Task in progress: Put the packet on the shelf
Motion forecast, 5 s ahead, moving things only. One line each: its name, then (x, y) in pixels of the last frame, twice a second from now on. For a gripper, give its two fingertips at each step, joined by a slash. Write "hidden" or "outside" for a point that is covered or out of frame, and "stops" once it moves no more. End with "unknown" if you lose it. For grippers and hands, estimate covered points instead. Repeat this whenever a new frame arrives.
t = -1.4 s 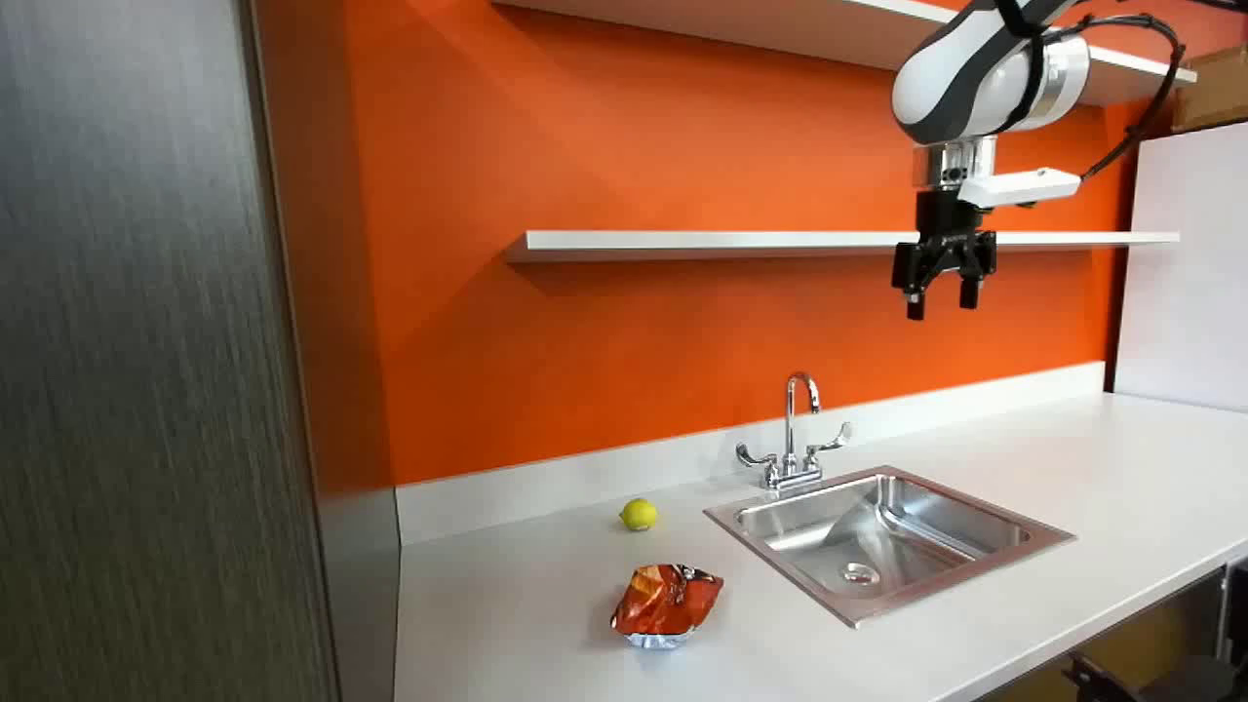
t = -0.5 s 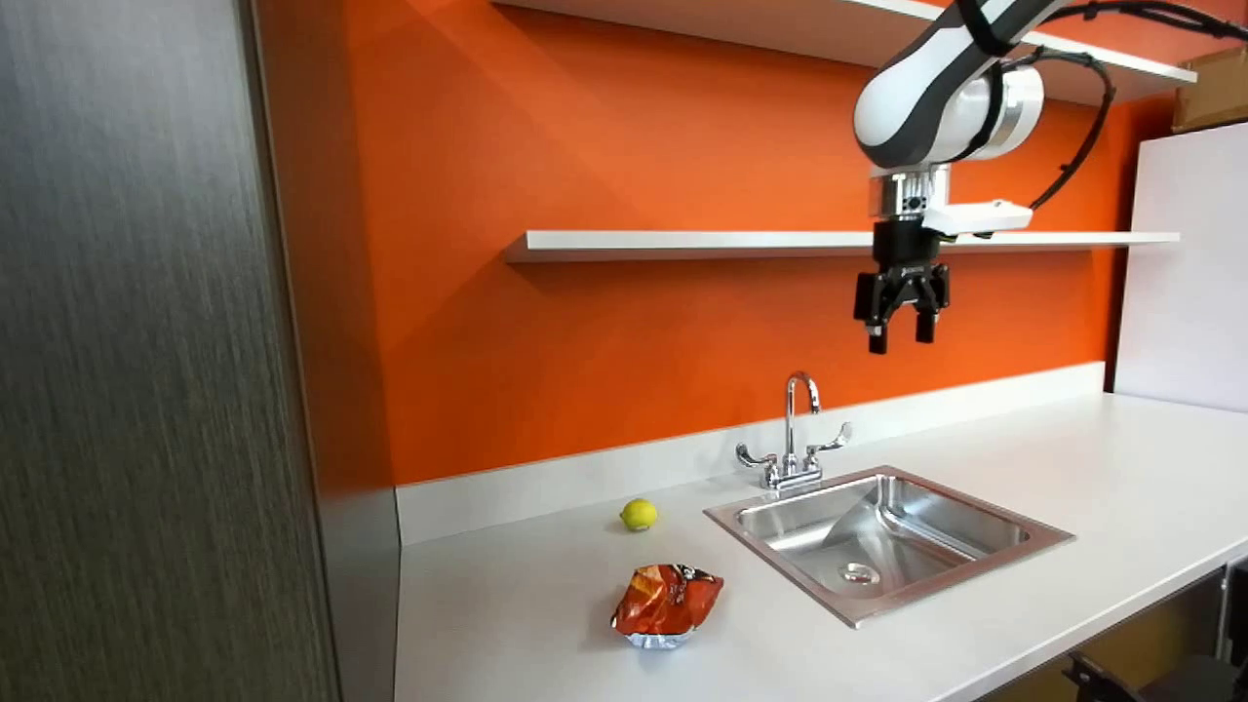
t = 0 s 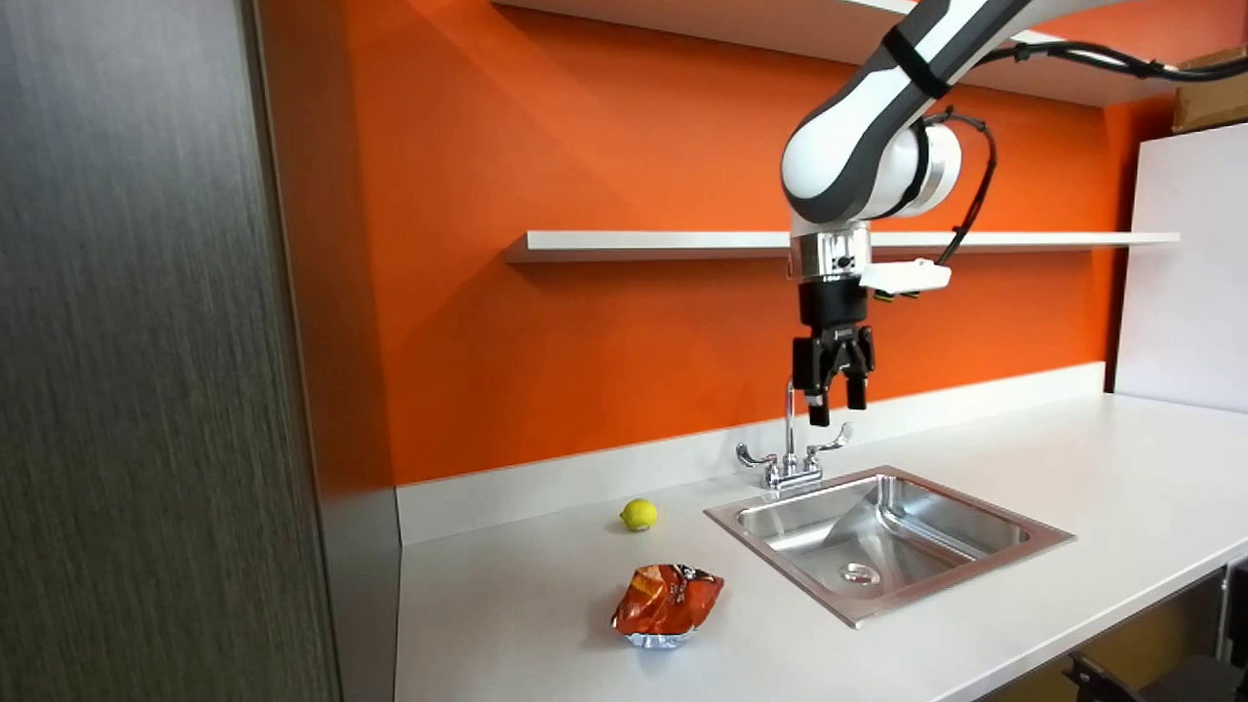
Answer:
orange foil snack packet: (667, 604) (667, 604) (667, 604) (667, 604) (667, 604) (667, 604) (667, 604) (666, 606) (665, 609) (666, 597) (670, 567)
gripper: (855, 408)/(824, 424) (814, 456)/(788, 478) (773, 487)/(750, 511) (738, 507)/(717, 532) (716, 531)/(693, 557) (696, 548)/(673, 574) (690, 559)/(667, 586) (686, 567)/(663, 594) (680, 579)/(664, 599) (673, 589)/(670, 592) (670, 578)/(669, 578)

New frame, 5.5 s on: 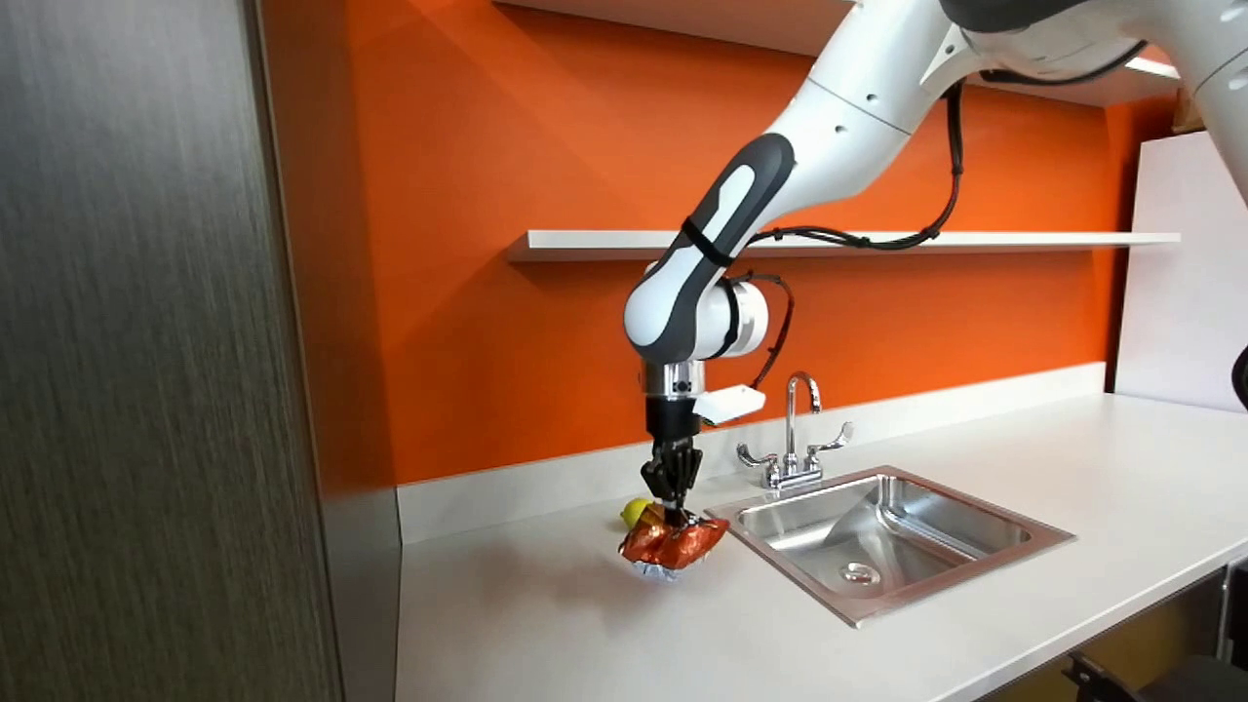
orange foil snack packet: (673, 540) (688, 476) (704, 406) (693, 310) (678, 233) (657, 212) (635, 191) (628, 194) (626, 205) (630, 216) (630, 216)
gripper: (674, 526)/(673, 526) (704, 470)/(703, 470) (709, 392)/(708, 392) (703, 290)/(703, 290) (685, 213)/(684, 213) (661, 178)/(660, 178) (643, 171)/(643, 171) (635, 192)/(634, 192) (634, 200)/(632, 200) (645, 192)/(619, 194) (668, 176)/(622, 182)

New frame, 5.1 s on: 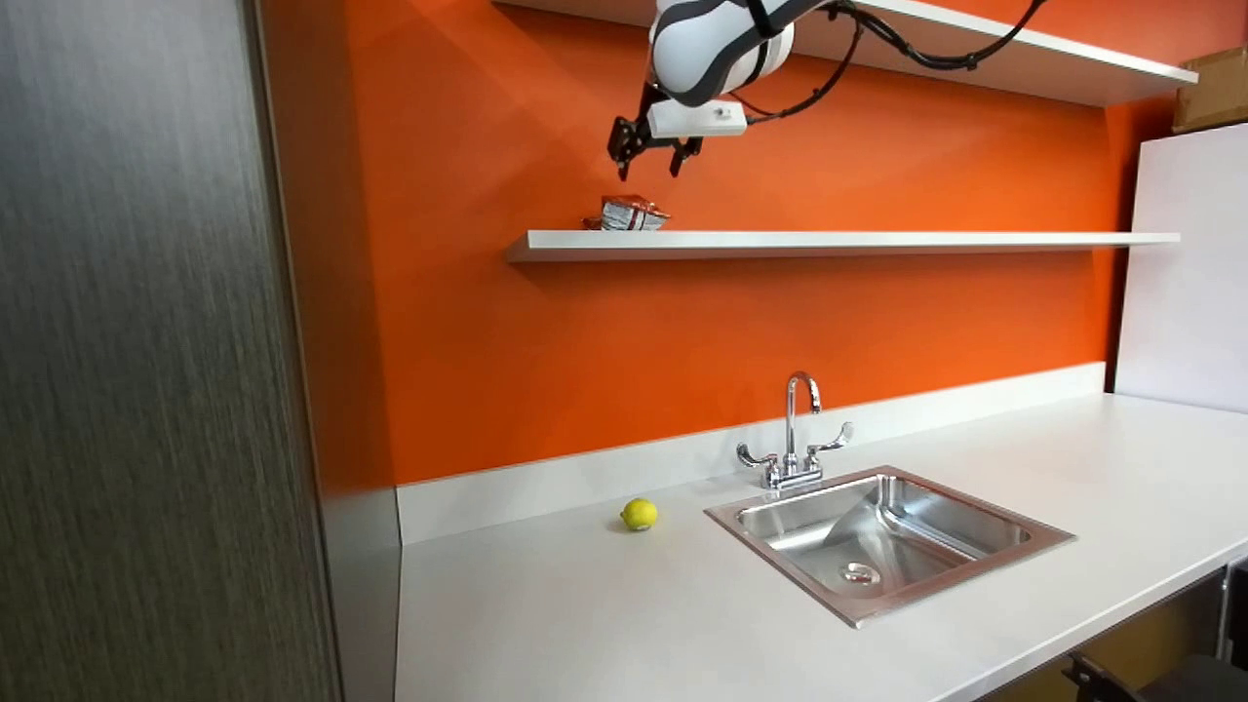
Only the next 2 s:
gripper: (670, 172)/(624, 178) (699, 158)/(649, 167) (764, 184)/(711, 200) (805, 268)/(756, 278) (848, 334)/(801, 344)

